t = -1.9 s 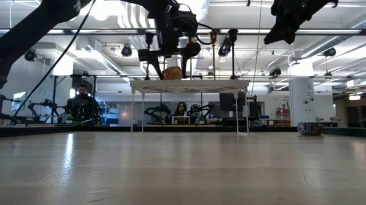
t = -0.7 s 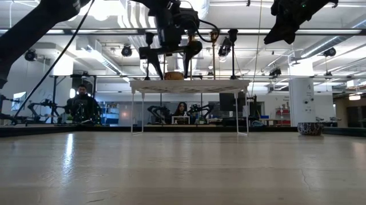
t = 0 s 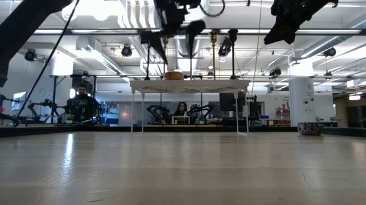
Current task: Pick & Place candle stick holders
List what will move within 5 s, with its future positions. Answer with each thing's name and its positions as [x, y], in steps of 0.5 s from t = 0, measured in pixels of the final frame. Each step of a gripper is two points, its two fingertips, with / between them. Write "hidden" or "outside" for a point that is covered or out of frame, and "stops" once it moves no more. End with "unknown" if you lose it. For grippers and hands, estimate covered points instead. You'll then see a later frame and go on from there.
robot's left gripper: [189, 49]/[167, 55] outside outside outside outside [104, 13]/[103, 11] [98, 39]/[97, 39] [98, 47]/[97, 47] stops
robot's right gripper: [264, 41]/[264, 43] [264, 41]/[264, 43] [264, 41]/[264, 43] [264, 41]/[264, 43] [278, 49]/[279, 51] [302, 55]/[303, 57] [308, 86]/[311, 89] [310, 102]/[314, 110] [303, 87]/[305, 86] [298, 62]/[301, 62] [291, 65]/[300, 65]

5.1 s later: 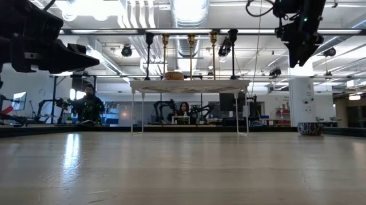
robot's left gripper: [97, 51]/[96, 51] [97, 54]/[96, 54] [97, 54]/[96, 54] [97, 54]/[96, 54] [97, 54]/[96, 54] [100, 58]/[99, 58] stops
robot's right gripper: [291, 68]/[300, 67] [302, 81]/[304, 81] [306, 97]/[306, 97] [303, 105]/[313, 106] [298, 104]/[316, 108] [299, 117]/[320, 120] [300, 122]/[321, 124] [302, 133]/[323, 134] [296, 131]/[316, 131] [300, 136]/[321, 136] [303, 136]/[320, 135]

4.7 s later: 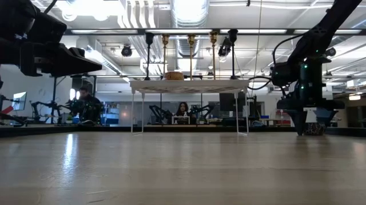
dark patterned round candle holder: [313, 129] [313, 118] [313, 106] [281, 67] [250, 28] [228, 3] [222, 10] [217, 33] [210, 43] [210, 49] [210, 52]
robot's right gripper: [301, 136]/[321, 135] [304, 136]/[320, 135] [301, 113]/[317, 114] [272, 38]/[278, 49] outside/[244, 5] [220, 2]/outside [223, 22]/[208, 13] [225, 43]/[206, 38] [219, 52]/[200, 49] [219, 57]/[200, 55] [218, 59]/[200, 58]

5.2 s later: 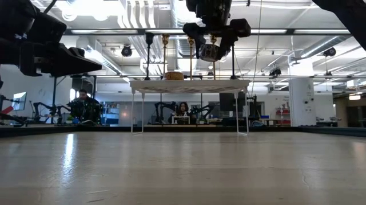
dark patterned round candle holder: [209, 53] [209, 61] [207, 67] [208, 71] [208, 74] [208, 75] stops
robot's right gripper: [218, 59]/[200, 59] [217, 68]/[199, 67] [215, 73]/[198, 72] [215, 78]/[198, 76] [215, 81]/[199, 79] [216, 82]/[200, 80] [218, 82]/[201, 80] [218, 82]/[200, 80] [218, 81]/[198, 79] [218, 80]/[198, 78] [218, 73]/[198, 70]

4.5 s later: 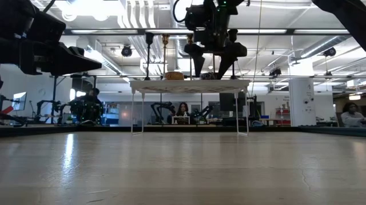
robot's right gripper: [218, 80]/[198, 78] [218, 73]/[198, 70] [205, 66]/[190, 62] [189, 65]/[189, 65] [193, 77]/[193, 77] [198, 78]/[198, 78] [202, 77]/[201, 77] [196, 72]/[196, 72] [189, 69]/[189, 69] [184, 76]/[184, 76] [181, 75]/[181, 75]

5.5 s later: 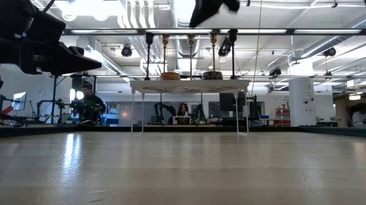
robot's left gripper: [100, 59]/[99, 59] [100, 60]/[99, 60] [99, 61]/[98, 61] [99, 62]/[98, 62] [99, 62]/[98, 62] [102, 63]/[101, 63] [102, 67]/[102, 67] stops
robot's right gripper: [191, 31]/[191, 31] outside [304, 15]/[301, 18] [352, 46]/[323, 60] outside outside outside outside outside outside outside

